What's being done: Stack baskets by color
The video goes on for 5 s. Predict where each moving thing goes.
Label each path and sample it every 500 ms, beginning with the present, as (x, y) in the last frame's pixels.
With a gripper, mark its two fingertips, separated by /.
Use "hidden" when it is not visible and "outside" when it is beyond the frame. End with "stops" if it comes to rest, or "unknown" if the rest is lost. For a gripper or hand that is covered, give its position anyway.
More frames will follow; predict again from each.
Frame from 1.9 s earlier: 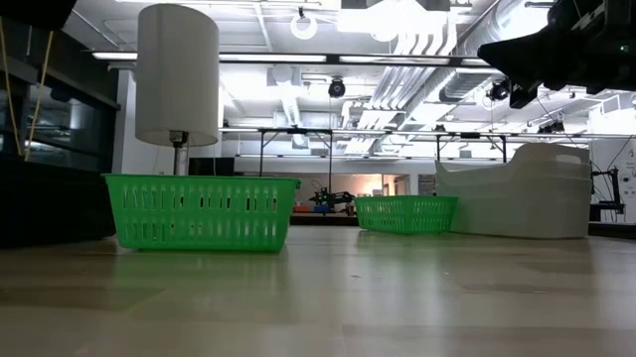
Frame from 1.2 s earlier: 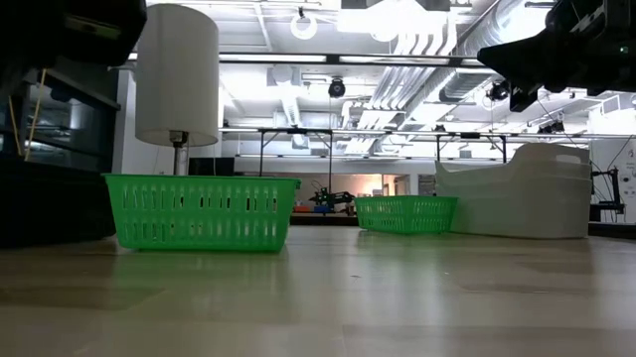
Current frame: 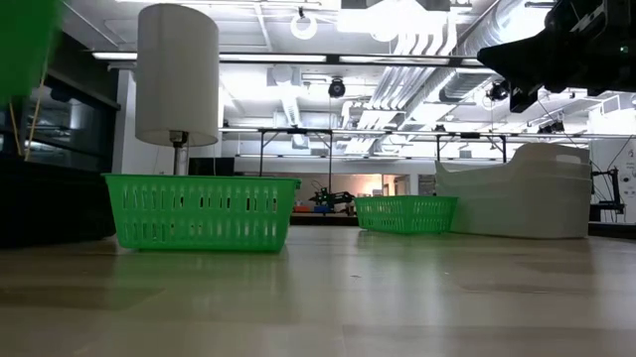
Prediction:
green slotted plastic basket: (202, 212) (202, 212) (199, 212) (185, 211) (172, 210) stops
green slotted plastic basket: (12, 44) (113, 82) (194, 116) (194, 134) (195, 152) (194, 160) stops
robot's left gripper: (64, 3)/(64, 3) outside (247, 76)/(247, 76) (265, 91)/(265, 91) (277, 89)/(272, 90) (295, 85)/(267, 93) outside outside outside (181, 5)/(181, 5) (167, 29)/(167, 29)
robot's right gripper: (476, 56)/(476, 56) (476, 57)/(476, 57) (474, 65)/(474, 65) (474, 66)/(474, 66) (474, 66)/(474, 66) (474, 67)/(474, 67) (474, 66)/(474, 66) (474, 66)/(474, 66) (474, 64)/(474, 64) (474, 65)/(474, 65) (416, 44)/(416, 44)

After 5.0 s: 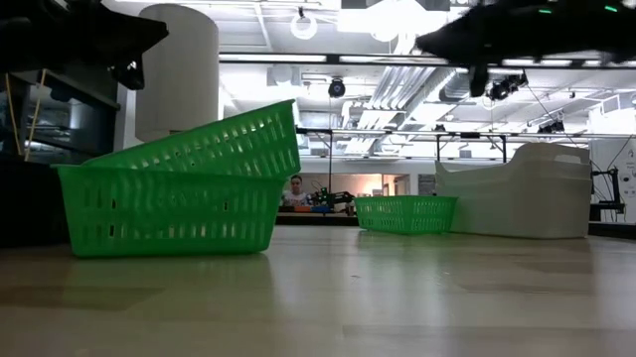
green slotted plastic basket: (172, 210) (172, 210) (163, 210) (151, 210) (141, 210) (133, 210) (125, 210) stops
green slotted plastic basket: (194, 162) (194, 162) (180, 163) (163, 164) (147, 164) (138, 164) (129, 163) (125, 163) (125, 163) (125, 175) (123, 196)
robot's left gripper: (167, 29)/(167, 29) (162, 23)/(162, 23) (159, 43)/(159, 43) (162, 46)/(162, 46) (164, 49)/(164, 49) (164, 50)/(164, 50) stops
robot's right gripper: (416, 44)/(416, 44) (325, 106)/(325, 106) (289, 134)/(289, 134) (288, 135)/(288, 135) (261, 156)/(261, 156) (264, 126)/(264, 126) (242, 133)/(242, 133) (266, 88)/(266, 88) (228, 47)/(228, 47) (216, 95)/(216, 95) (217, 91)/(217, 91)

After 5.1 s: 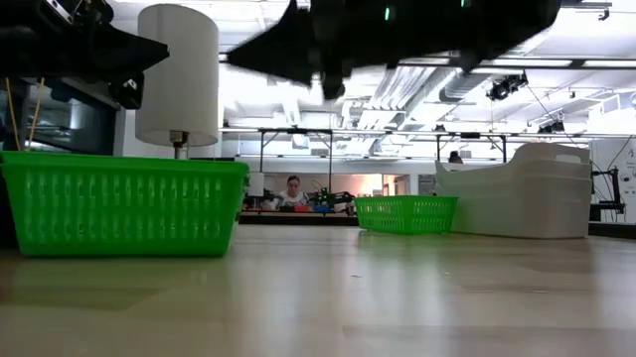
green slotted plastic basket: (405, 214) (405, 214) (405, 214) (405, 214) (405, 214) (405, 214) (405, 214) (392, 201) (351, 130) (368, 62) (383, 46)
robot's left gripper: (169, 51)/(169, 51) (166, 45)/(166, 45) (164, 29)/(164, 29) stops
robot's right gripper: (226, 65)/(226, 65) (362, 63)/(362, 63) (401, 26)/(401, 26) (394, 30)/(394, 30) (389, 112)/(396, 115) (377, 198)/(393, 194) (378, 217)/(393, 213) (382, 211)/(382, 211) (332, 120)/(332, 120) (363, 39)/(363, 39) (382, 14)/(382, 14)

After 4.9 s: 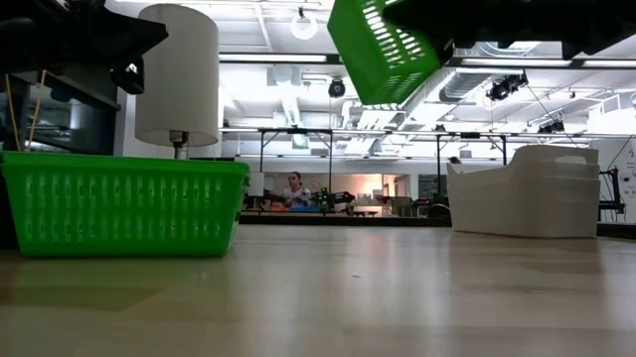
green slotted plastic basket: (122, 210) (122, 210) (122, 210) (126, 210) (147, 210) (162, 210) stops
green slotted plastic basket: (123, 200) (123, 200) (123, 200) (127, 200) (147, 201) (162, 201) stops
green slotted plastic basket: (383, 46) (383, 48) (256, 63) (155, 88) (161, 139) (170, 156) (168, 185) (167, 190) stops
robot's right gripper: (382, 15)/(382, 15) (381, 16)/(381, 16) (278, 26)/(278, 26) (150, 76)/(150, 76) (174, 144)/(174, 144) (179, 152)/(181, 151) (212, 94)/(216, 98) (309, 114)/(307, 118) (382, 55)/(386, 76) (389, 39)/(394, 60) (388, 39)/(393, 60)

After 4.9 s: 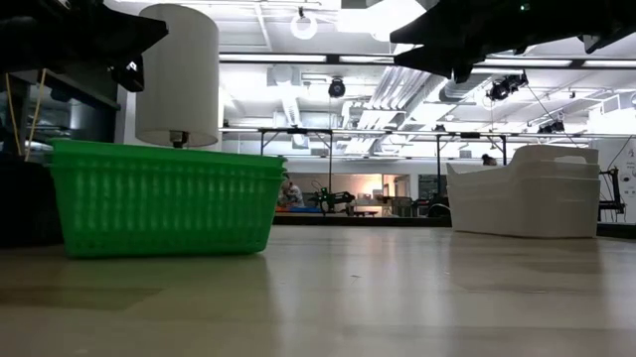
robot's left gripper: (166, 28)/(166, 28) (166, 28)/(166, 28) (166, 28)/(166, 28) (166, 28)/(166, 28) (167, 29)/(167, 29) (167, 29)/(167, 29) (167, 29)/(167, 29) (167, 29)/(167, 29) (168, 35)/(168, 35) (158, 25)/(158, 25) (147, 57)/(147, 57)
robot's right gripper: (388, 39)/(393, 60) (389, 41)/(392, 63) (390, 39)/(393, 62) (405, 22)/(405, 48) (432, 20)/(428, 44) (480, 8)/(475, 24) (491, 28)/(491, 28) (498, 76)/(498, 76) (498, 84)/(498, 84) stops

